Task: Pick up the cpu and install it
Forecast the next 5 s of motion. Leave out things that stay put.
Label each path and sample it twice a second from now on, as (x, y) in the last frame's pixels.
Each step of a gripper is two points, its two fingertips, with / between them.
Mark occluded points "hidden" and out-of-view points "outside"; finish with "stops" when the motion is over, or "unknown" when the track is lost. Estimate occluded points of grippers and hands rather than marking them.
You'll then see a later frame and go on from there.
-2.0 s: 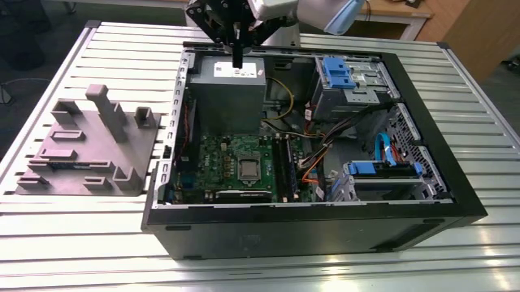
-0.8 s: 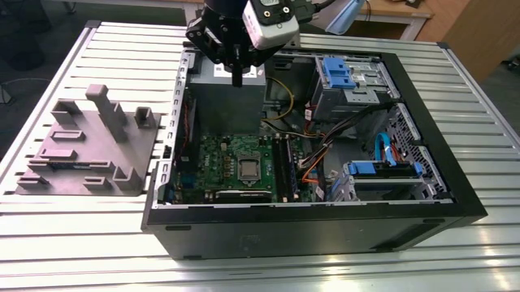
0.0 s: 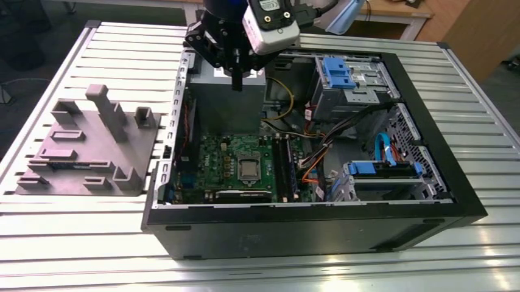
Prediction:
gripper: (239, 90)/(239, 90) (240, 90)/(239, 90) (239, 91)/(239, 91) (239, 91)/(239, 91) (243, 93)/(242, 93) (248, 95)/(248, 95) (250, 96)/(250, 96) (250, 98)/(250, 98) (249, 99)/(249, 99) (251, 100)/(251, 100) (261, 102)/(261, 102)

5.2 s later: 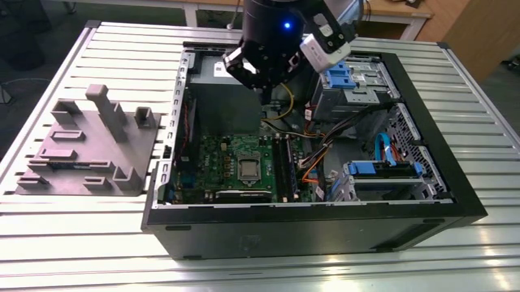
gripper: (265, 103)/(265, 103) (268, 106)/(267, 106) (267, 108)/(267, 108) (266, 109)/(266, 109) (266, 109)/(266, 109) (265, 112)/(265, 112) (266, 114)/(266, 114) (267, 116)/(267, 116) (272, 119)/(272, 119) (279, 123)/(279, 123) (280, 125)/(280, 125)

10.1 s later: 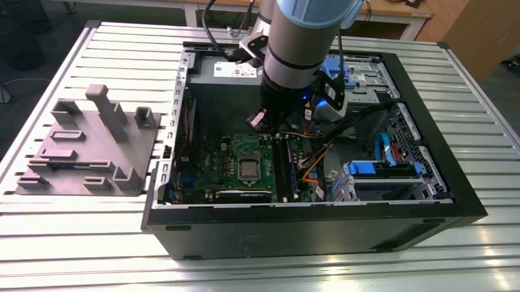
gripper: (274, 133)/(274, 133) (273, 134)/(273, 134) (273, 137)/(273, 137) (274, 140)/(274, 140) stops

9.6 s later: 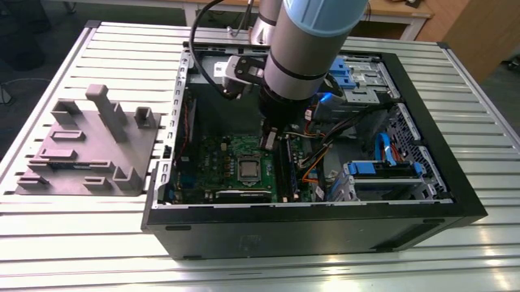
gripper: (269, 146)/(269, 146) (269, 147)/(269, 147) (270, 149)/(270, 149) (269, 151)/(269, 151) (269, 154)/(269, 154) (269, 157)/(269, 157) (269, 157)/(269, 157) (269, 157)/(269, 157) (269, 157)/(269, 157) (269, 160)/(269, 160) (269, 163)/(269, 163)

